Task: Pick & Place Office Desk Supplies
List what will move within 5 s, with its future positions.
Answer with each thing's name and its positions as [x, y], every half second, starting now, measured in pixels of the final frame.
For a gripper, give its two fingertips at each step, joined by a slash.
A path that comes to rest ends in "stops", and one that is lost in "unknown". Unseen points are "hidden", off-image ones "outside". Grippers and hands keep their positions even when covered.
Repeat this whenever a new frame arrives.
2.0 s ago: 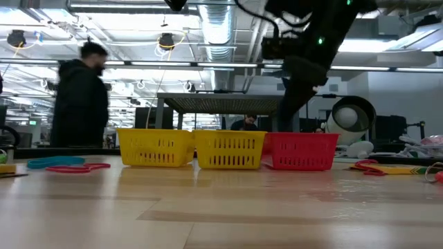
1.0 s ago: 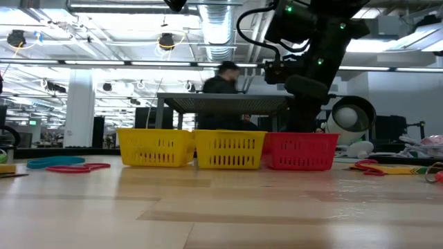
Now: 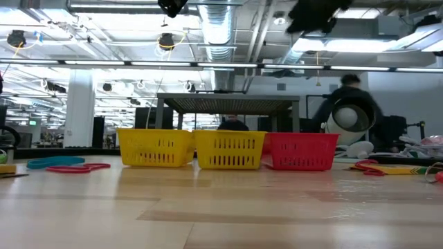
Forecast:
red coil wristband keychain: [439, 175] [439, 175] [439, 175] [439, 175] [439, 175] [439, 175] [436, 175] [433, 176] [423, 169] [387, 130] [329, 77]
robot's right gripper: [288, 22]/[286, 34] outside outside outside outside outside outside outside outside [397, 146]/[397, 146] [319, 57]/[319, 57]

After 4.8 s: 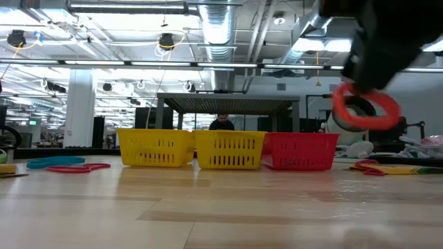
red coil wristband keychain: [365, 107] [273, 34] hidden hidden hidden hidden hidden hidden hidden hidden hidden
robot's right gripper: [355, 96]/[355, 96] [269, 23]/[269, 23] outside outside outside outside outside outside outside outside outside

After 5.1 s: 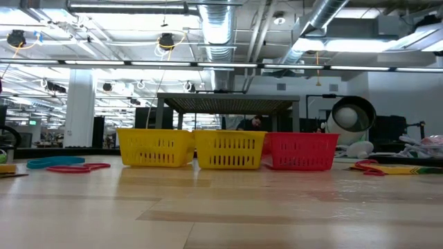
red coil wristband keychain: hidden [167, 1] [160, 36] [159, 93] [157, 123] [159, 129] [160, 134] hidden hidden hidden hidden
robot's left gripper: outside outside [153, 33]/[152, 32] [157, 98]/[157, 98] [155, 117]/[154, 117] [158, 121]/[158, 119] [163, 119]/[162, 110] [153, 99]/[151, 86] [87, 107]/[82, 86] [53, 148]/[51, 137] [73, 154]/[70, 150]

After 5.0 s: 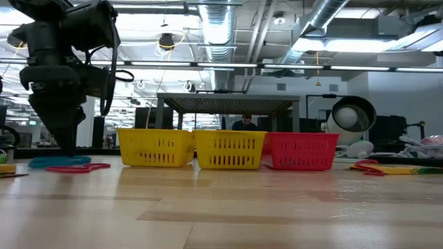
teal-handled scissors: [67, 160] [67, 160] [69, 159] [69, 159] [69, 160] [69, 161] [69, 161] [70, 161] [83, 138] [100, 108] [119, 80]
robot's left gripper: [73, 154]/[70, 150] [71, 155]/[68, 152] [77, 153]/[74, 152] [88, 147]/[89, 147] [80, 148]/[82, 150] [74, 153]/[76, 155] [65, 163]/[68, 165] [65, 166]/[67, 167] [70, 164]/[70, 164] [97, 128]/[97, 128] [124, 73]/[124, 73]

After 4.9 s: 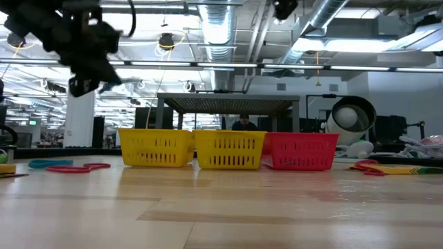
teal-handled scissors: [113, 84] [141, 62] [165, 42] [172, 32] [172, 30] [172, 28] [173, 27] [174, 25] [175, 24] [206, 39] [258, 64]
robot's left gripper: [120, 84]/[120, 84] [142, 52]/[142, 52] [170, 34]/[170, 34] [174, 31]/[174, 31] [176, 25]/[176, 25] [177, 21]/[177, 21] [178, 19]/[178, 19] [180, 3]/outside [181, 11]/outside [180, 32]/[177, 8] [178, 35]/[176, 12]
robot's right gripper: outside outside/[191, 3] outside/[170, 22] [179, 2]/[187, 22] [176, 8]/[186, 27] [176, 8]/[185, 25] [180, 16]/[182, 18] [180, 18]/[180, 18] [180, 17]/[180, 17] outside [252, 47]/[252, 47]

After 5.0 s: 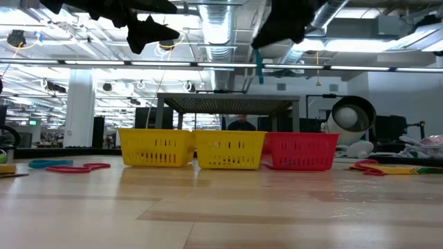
teal-handled scissors: [258, 64] [287, 108] hidden hidden hidden hidden hidden hidden hidden hidden hidden
robot's left gripper: [178, 35]/[176, 12] [175, 40]/[173, 17] [174, 37]/[170, 12] [174, 37]/[170, 12] [171, 42]/[168, 19] [170, 45]/[166, 22] [169, 44]/[165, 19] [166, 38]/[159, 11] [162, 33]/[153, 2] stops
robot's right gripper: [252, 47]/[252, 47] [286, 105]/[286, 105] [297, 136]/[297, 136] [294, 136]/[294, 135] [293, 113]/[293, 112] [349, 70]/[336, 77] [393, 121]/[372, 115] [395, 161]/[375, 148] [395, 159]/[378, 152] [388, 171]/[371, 165] [391, 185]/[373, 179]

